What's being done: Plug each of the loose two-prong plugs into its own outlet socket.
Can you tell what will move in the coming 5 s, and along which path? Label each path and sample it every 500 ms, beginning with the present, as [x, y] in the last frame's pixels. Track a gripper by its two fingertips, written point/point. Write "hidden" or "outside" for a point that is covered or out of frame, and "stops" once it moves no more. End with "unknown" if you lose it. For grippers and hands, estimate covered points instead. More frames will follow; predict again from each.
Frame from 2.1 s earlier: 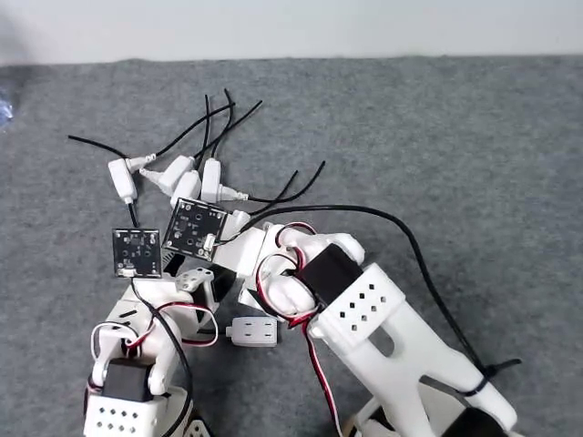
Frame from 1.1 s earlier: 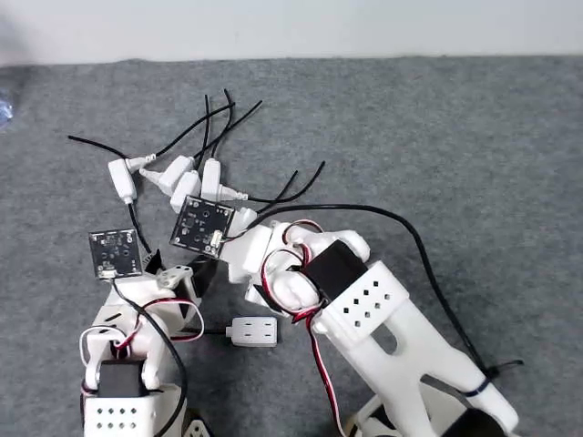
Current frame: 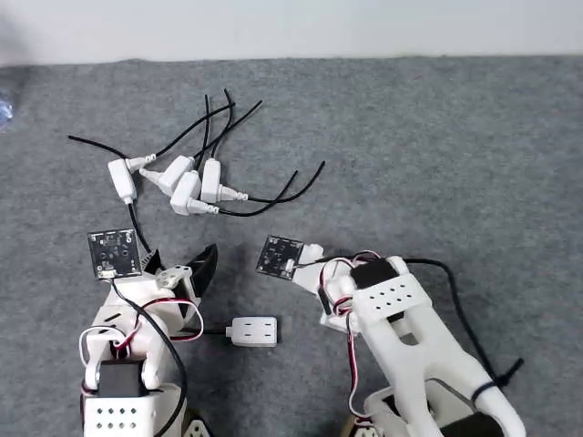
left gripper: [158, 249]/[215, 244] [158, 249]/[215, 244] [158, 249]/[215, 244] [158, 249]/[215, 244] [158, 249]/[215, 244] [158, 249]/[215, 244] [191, 248]/[249, 254] [202, 247]/[260, 258] [205, 246]/[263, 259] [209, 246]/[266, 259] [204, 243]/[261, 256]
right gripper: [334, 305]/[343, 287] [333, 301]/[339, 279] [330, 296]/[335, 275] [328, 293]/[333, 274] [325, 290]/[329, 273] [324, 287]/[328, 271] [300, 287]/[305, 271] [292, 291]/[297, 275] [288, 295]/[294, 279] [285, 300]/[291, 283] [319, 297]/[326, 280]

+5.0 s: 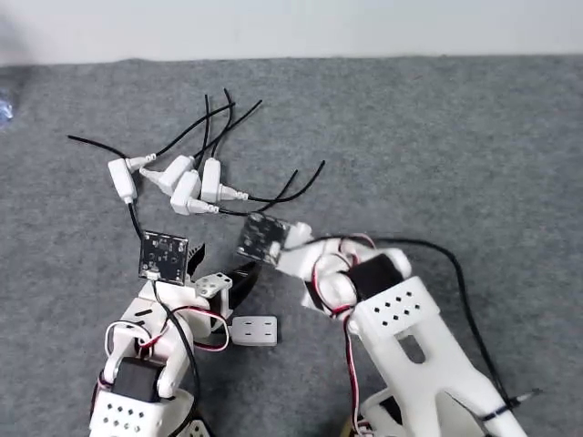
left gripper: [204, 243]/[261, 256] [204, 243]/[261, 256] [204, 243]/[261, 256] [204, 243]/[261, 256] [204, 243]/[261, 256] [214, 246]/[272, 262] [210, 247]/[268, 261] [200, 247]/[259, 258] [197, 247]/[255, 257] [198, 247]/[257, 257] [194, 245]/[252, 254]
right gripper: [319, 297]/[326, 280] [346, 316]/[355, 300] [331, 302]/[340, 282] [318, 295]/[328, 275] [317, 292]/[324, 275] [301, 286]/[308, 269] [289, 289]/[295, 273] [279, 296]/[285, 280] [276, 300]/[282, 283] stops

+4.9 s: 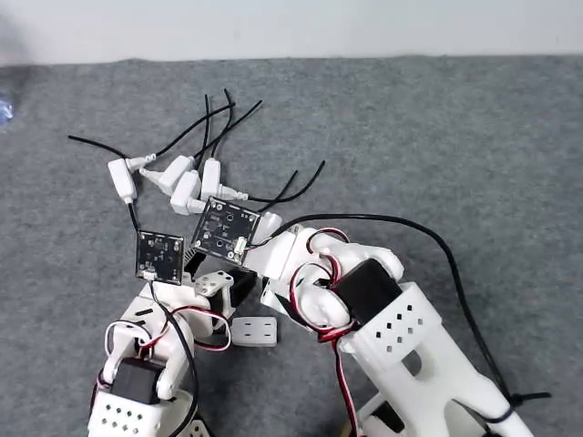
left gripper: [200, 246]/[259, 257] [170, 242]/[227, 245] [146, 261]/[186, 257] [130, 288]/[146, 279] [128, 290]/[143, 280] [128, 290]/[143, 280] [128, 290]/[143, 280] [128, 290]/[143, 280] [124, 283]/[147, 272] [117, 268]/[155, 254] [109, 253]/[164, 235]
right gripper: [278, 301]/[284, 285] [278, 299]/[284, 282] [272, 311]/[275, 295] [264, 327]/[262, 311] [260, 322]/[258, 306] [265, 327]/[263, 311] [267, 329]/[266, 313] [267, 328]/[265, 311] [281, 312]/[291, 291] [313, 269]/[353, 239] [345, 225]/[415, 187]

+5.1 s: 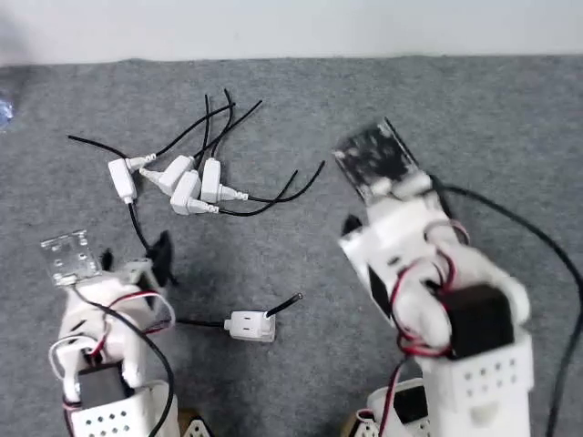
left gripper: [108, 249]/[166, 231] [145, 266]/[201, 259] [155, 290]/[195, 285] [156, 293]/[177, 282] stops
right gripper: [352, 217]/[427, 177] [382, 266]/[456, 246] [391, 299]/[447, 289] [401, 319]/[426, 312] stops

